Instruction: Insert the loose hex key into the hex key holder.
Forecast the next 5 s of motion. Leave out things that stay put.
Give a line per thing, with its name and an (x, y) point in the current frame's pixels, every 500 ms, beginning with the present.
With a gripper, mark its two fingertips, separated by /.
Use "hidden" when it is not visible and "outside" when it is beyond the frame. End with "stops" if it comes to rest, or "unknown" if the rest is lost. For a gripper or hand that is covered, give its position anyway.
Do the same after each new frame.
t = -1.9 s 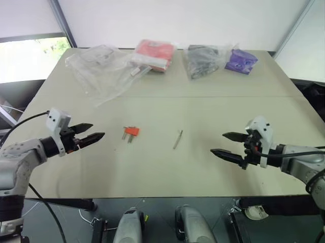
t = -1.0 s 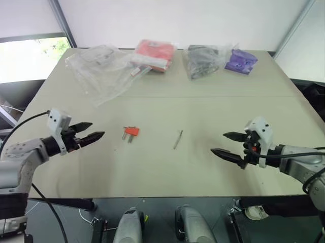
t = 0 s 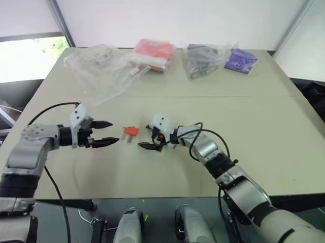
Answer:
orange hex key holder: (131, 133) (128, 134) (125, 134) (140, 106) (148, 104) (152, 102) (152, 99) (151, 98) stops
left gripper: (113, 125)/(120, 139) (113, 124)/(120, 138) (112, 124)/(121, 137) (111, 109)/(120, 122) (132, 97)/(136, 107) (140, 101)/(142, 112) (144, 99)/(146, 109) (148, 96)/(151, 104) (153, 93)/(157, 99) stops
right gripper: (145, 127)/(137, 144) (138, 129)/(132, 141) (131, 131)/(126, 139) (146, 100)/(145, 110) (152, 95)/(155, 106) (155, 92)/(158, 103) (156, 90)/(159, 101) (155, 89)/(158, 100) (155, 88)/(158, 98) (155, 89)/(157, 103) (154, 89)/(159, 113)

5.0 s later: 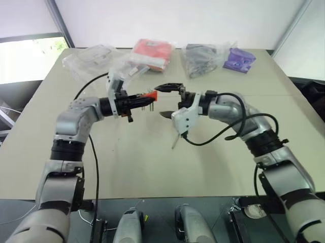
orange hex key holder: (149, 98) (149, 106) (148, 114) (148, 116) (149, 116) (148, 116) (147, 116) (143, 117) (155, 102) (162, 96) (164, 94)
silver hex key: (177, 139) (177, 139) (177, 139) (173, 139) (167, 140) (166, 139) (169, 137) (179, 124) (176, 81) (173, 72) (169, 76)
left gripper: (152, 95)/(155, 99) (151, 103)/(154, 108) (150, 112)/(153, 116) (150, 115)/(153, 119) (150, 114)/(154, 118) (150, 115)/(154, 119) (150, 115)/(153, 119) (145, 115)/(148, 119) (156, 100)/(159, 104) (164, 94)/(167, 98) (165, 92)/(169, 96)
right gripper: (154, 89)/(159, 113) (170, 106)/(165, 119) (187, 123)/(171, 126) (177, 135)/(159, 138) (169, 140)/(161, 142) (167, 139)/(164, 140) (169, 134)/(167, 136) (179, 121)/(177, 123) (175, 73)/(173, 75) (172, 63)/(170, 65) (167, 66)/(165, 68)

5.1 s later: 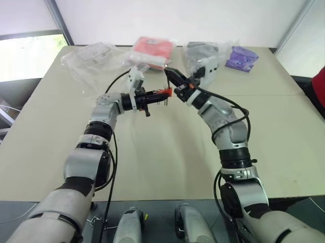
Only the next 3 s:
right gripper: (166, 67)/(164, 69) (171, 66)/(169, 68) (169, 65)/(167, 67) (169, 64)/(167, 66) (170, 63)/(168, 65) (172, 70)/(170, 72) (173, 73)/(171, 75)

